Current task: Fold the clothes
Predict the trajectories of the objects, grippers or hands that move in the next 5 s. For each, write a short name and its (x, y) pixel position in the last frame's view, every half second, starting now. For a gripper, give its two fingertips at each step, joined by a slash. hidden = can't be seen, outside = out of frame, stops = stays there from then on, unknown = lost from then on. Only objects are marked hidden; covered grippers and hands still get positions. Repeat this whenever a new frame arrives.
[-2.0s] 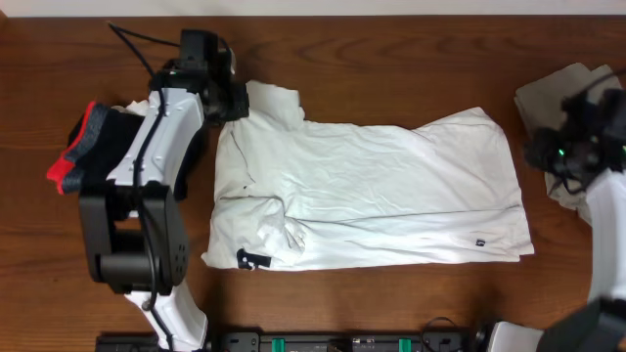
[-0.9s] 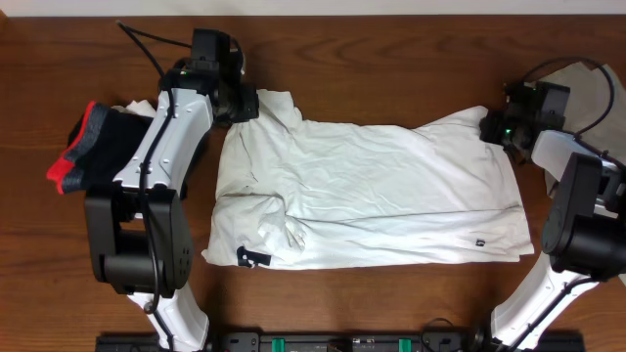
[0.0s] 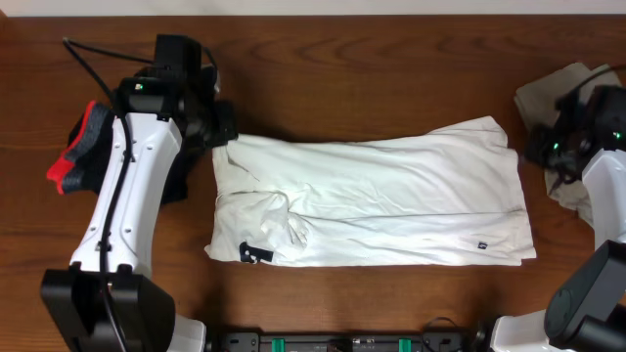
white t-shirt with black print: (374, 201) (374, 201) (374, 201) (374, 201) (373, 201) (374, 207) (376, 218) stops
robot's left gripper: (224, 137)/(225, 137) (223, 135)/(225, 135) (224, 133)/(225, 132) (224, 131)/(225, 130) (224, 130)/(225, 130) (223, 148)/(224, 148) (221, 179)/(222, 179) (226, 214)/(227, 214) (217, 229)/(234, 226) (244, 188)/(252, 186) (257, 219)/(265, 218)
robot's right gripper: (526, 152)/(526, 152) (524, 131)/(542, 138) (473, 117)/(496, 122) (471, 120)/(492, 124) (482, 127)/(482, 127) (547, 143)/(547, 143) (543, 185)/(543, 185) (549, 200)/(550, 200) (544, 198)/(555, 203) (517, 202)/(525, 206) (503, 225)/(514, 231)

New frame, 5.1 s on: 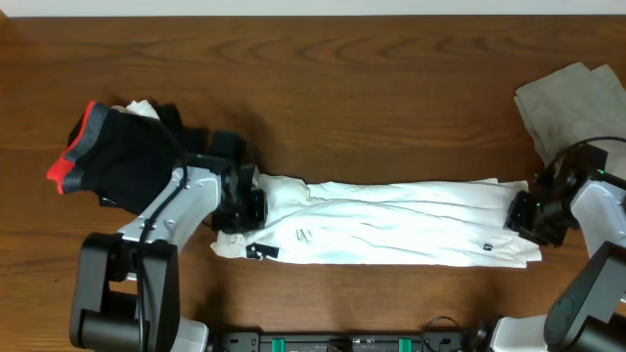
white t-shirt with black print: (377, 221) (377, 221) (377, 221) (379, 220) (389, 217) (397, 214) (380, 215) (374, 216) (367, 217) (359, 217) (356, 217)
robot's left gripper: (257, 228)/(265, 227) (256, 236)/(264, 235) (256, 236)/(264, 235) (256, 236)/(265, 234) (242, 214)/(280, 206) stops
robot's right gripper: (507, 226)/(520, 233) (513, 216)/(545, 240) (509, 217)/(539, 239) (513, 220)/(513, 220) (553, 196)/(553, 196) (526, 180)/(526, 180) (440, 179)/(440, 179) (394, 187)/(394, 187) (362, 197)/(362, 197) (370, 189)/(390, 185) (411, 182)/(432, 181)

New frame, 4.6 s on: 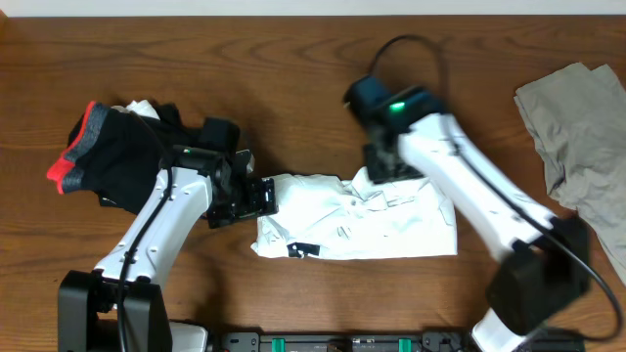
white t-shirt with black print: (356, 217) (356, 217) (355, 217) (355, 217) (354, 216) (353, 215) (351, 216) (344, 218) (337, 220) (282, 210) (290, 207)
robot's left gripper: (241, 216)/(278, 208) (241, 216)/(278, 208) (241, 216)/(278, 208) (241, 216)/(278, 208) (241, 216)/(279, 208) (240, 216)/(279, 208) (240, 211)/(282, 202) (246, 213)/(286, 205) (277, 223)/(278, 223) (195, 187)/(196, 187) (270, 175)/(272, 175)
robot's right gripper: (387, 174)/(409, 171) (412, 192)/(433, 191) (419, 202)/(433, 202) (412, 198)/(412, 198) (362, 202)/(362, 202) (349, 226)/(357, 222) (352, 195)/(361, 190) (373, 171)/(383, 167) (392, 167)/(401, 165) (446, 158)/(457, 157) (449, 161)/(460, 161)

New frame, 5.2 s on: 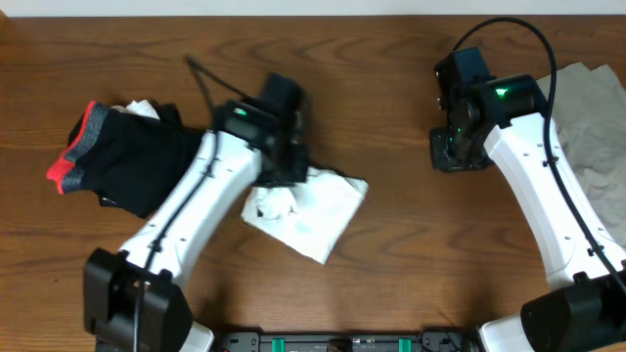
white t-shirt with black print: (305, 208) (319, 216) (332, 223) (337, 226) (337, 226) (338, 229) (340, 235) (342, 234) (345, 238) (349, 241) (356, 237)
robot's left gripper: (294, 178)/(296, 178) (340, 209)/(342, 209) (346, 236)/(367, 245) (322, 218)/(342, 230) (279, 162)/(301, 161) (311, 224)/(331, 223) (316, 229)/(334, 230) (314, 229)/(333, 228) (273, 160)/(300, 158) (302, 192)/(326, 193) (304, 220)/(324, 222)
robot's right gripper: (450, 163)/(460, 162) (447, 162)/(459, 161) (445, 157)/(458, 156) (442, 158)/(454, 158) (373, 173)/(378, 173) (370, 237)/(375, 237) (393, 250)/(400, 251) (391, 200)/(400, 200) (364, 193)/(372, 192) (357, 238)/(365, 239) (365, 219)/(376, 219)

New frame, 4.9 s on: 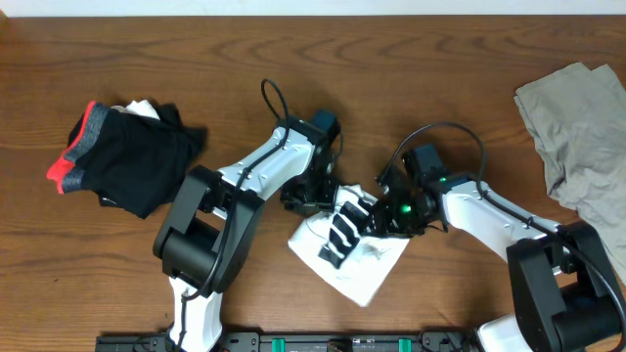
white t-shirt with black print: (351, 243) (375, 213) (375, 214) (376, 216) (378, 217) (376, 216) (375, 215) (386, 207) (393, 202) (393, 202) (390, 207)
robot's left gripper: (309, 214)/(331, 216) (286, 225)/(300, 227) (302, 175)/(316, 177) (342, 183)/(354, 187) (356, 211)/(367, 216) (344, 221)/(356, 226) (326, 236)/(340, 236) (315, 218)/(332, 219) (306, 137)/(331, 142) (331, 150)/(347, 156) (332, 192)/(347, 198)
robot's right gripper: (363, 229)/(373, 230) (384, 198)/(396, 197) (383, 183)/(397, 182) (373, 230)/(384, 232) (384, 237)/(397, 239) (385, 237)/(397, 240) (386, 238)/(399, 240) (398, 223)/(413, 224) (418, 181)/(438, 179) (427, 223)/(445, 224) (428, 220)/(448, 222)

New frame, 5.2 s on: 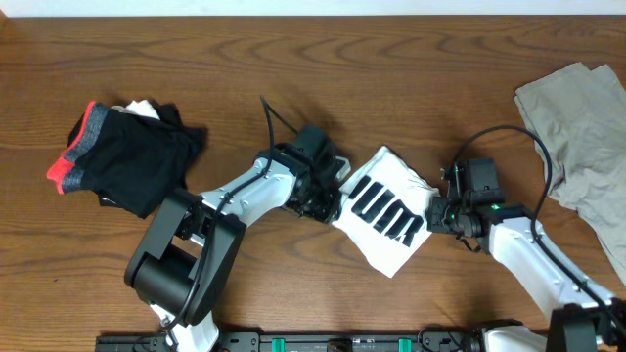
white t-shirt with black print: (387, 210) (379, 210) (379, 210) (379, 210) (387, 222) (299, 177) (215, 141) (163, 137) (130, 137) (126, 141) (122, 145)
robot's left gripper: (332, 212)/(342, 216) (318, 238)/(320, 238) (304, 152)/(337, 164) (332, 155)/(360, 160) (375, 187)/(381, 188) (332, 174)/(334, 174) (191, 113)/(194, 113) (103, 105)/(105, 104) (74, 134)/(78, 131) (27, 189)/(60, 146) (123, 111)/(170, 91)
robot's right gripper: (427, 213)/(448, 215) (421, 189)/(446, 189) (432, 172)/(461, 170) (439, 189)/(469, 187) (439, 189)/(468, 187) (439, 189)/(468, 187) (439, 190)/(468, 188) (440, 195)/(468, 193) (440, 197)/(468, 195) (433, 198)/(474, 195) (426, 175)/(475, 173)

